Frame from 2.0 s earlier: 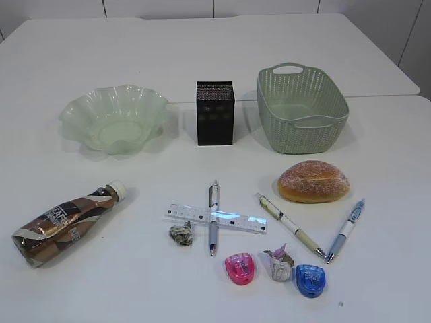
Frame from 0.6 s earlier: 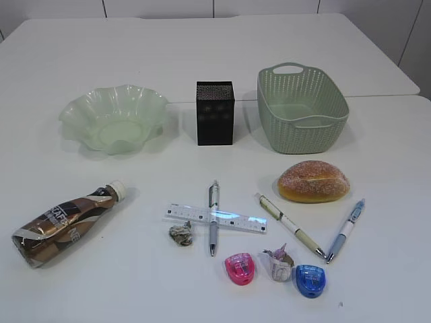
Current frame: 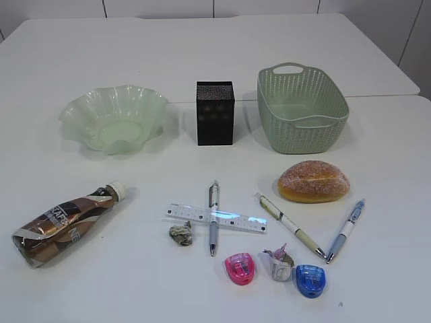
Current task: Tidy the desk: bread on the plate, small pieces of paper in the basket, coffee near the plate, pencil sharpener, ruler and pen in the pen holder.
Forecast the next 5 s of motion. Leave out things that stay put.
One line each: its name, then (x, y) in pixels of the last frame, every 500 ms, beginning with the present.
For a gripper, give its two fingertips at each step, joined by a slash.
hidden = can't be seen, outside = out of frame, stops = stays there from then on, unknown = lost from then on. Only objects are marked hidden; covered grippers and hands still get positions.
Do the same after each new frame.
robot's left gripper: outside outside outside outside outside (58, 34)/(66, 37) (136, 31)/(143, 35) (222, 74)/(230, 82) (271, 107)/(280, 117) (297, 132)/(309, 145) (312, 136)/(330, 159)

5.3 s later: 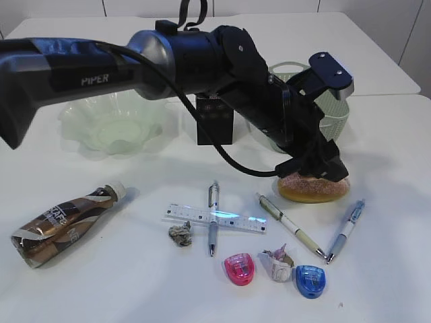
sugared bread roll: (313, 181) (313, 181) (313, 181) (313, 180) (313, 180) (314, 181) (317, 177) (323, 171) (333, 150) (317, 104) (236, 94)
robot's left gripper: (325, 148)/(342, 172) (314, 155)/(332, 183) (318, 158)/(335, 189) (318, 156)/(335, 187) (322, 149)/(340, 179) (322, 162)/(339, 191) (320, 172)/(336, 200) (323, 176)/(335, 195) (341, 134)/(355, 152) (328, 87)/(343, 103) (234, 85)/(247, 96)

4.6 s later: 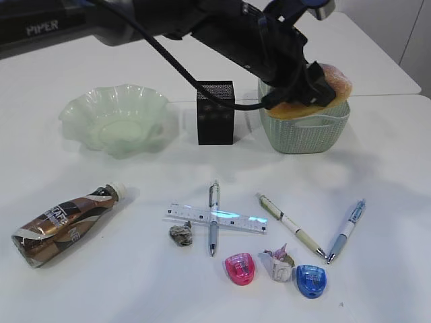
sugared bread roll: (309, 92) (208, 95) (168, 94) (137, 93) (120, 103) (114, 115) (115, 121) (117, 125) stops
robot's left gripper: (309, 79)/(323, 93) (207, 87)/(220, 97) (138, 69)/(154, 73) (122, 62)/(139, 66) (115, 96)/(133, 99) (109, 108)/(127, 110) (108, 112)/(131, 115) (105, 109)/(132, 112) (89, 70)/(119, 74) (64, 67)/(97, 70) (54, 3)/(88, 3)

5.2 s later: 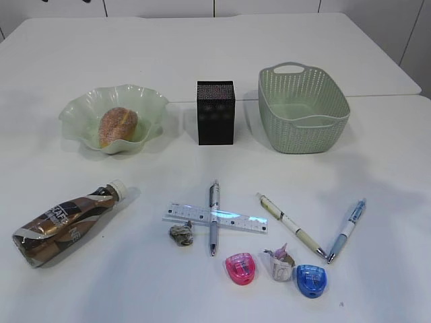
crumpled white and pink paper: (280, 264) (280, 264) (280, 264) (280, 264) (280, 264) (280, 264) (280, 264) (282, 267) (288, 260) (268, 157) (273, 111)
robot's left gripper: outside (13, 73)/(51, 77) outside outside outside outside outside outside outside outside outside
robot's right gripper: outside outside (373, 177)/(387, 170) (336, 219)/(347, 209) (304, 241)/(315, 226) (287, 253)/(304, 235) (275, 275)/(293, 257) (271, 275)/(285, 262) (282, 266)/(283, 265) (259, 154)/(260, 153) (264, 107)/(266, 106)

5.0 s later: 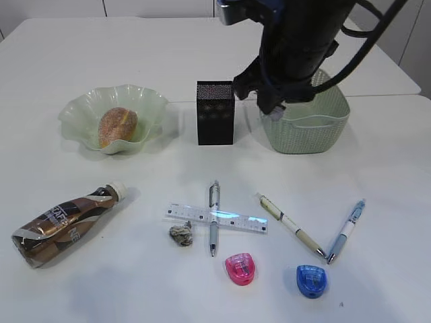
crumpled white and pink paper: (274, 108) (312, 95) (321, 88) (311, 91) (311, 91) (304, 95) (302, 101) hidden hidden hidden hidden
robot's right gripper: (268, 106)/(270, 106) (313, 96)/(314, 95) (317, 82)/(318, 82) (307, 84)/(309, 83) (312, 88)/(313, 88) (301, 92)/(303, 92) (290, 99)/(310, 95) (304, 79)/(327, 75) (293, 78)/(317, 68) (243, 126)/(266, 113) (221, 155)/(241, 139)

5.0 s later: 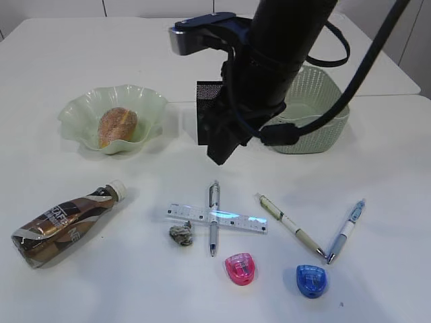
robot's right gripper: (221, 154)/(241, 139) (192, 175)/(212, 156) (201, 170)/(221, 151) (171, 207)/(195, 188) (157, 214)/(188, 211) (148, 220)/(176, 227) (168, 227)/(197, 232) (170, 229)/(198, 234) (166, 228)/(193, 234) (167, 232)/(191, 238) (180, 233)/(182, 234)

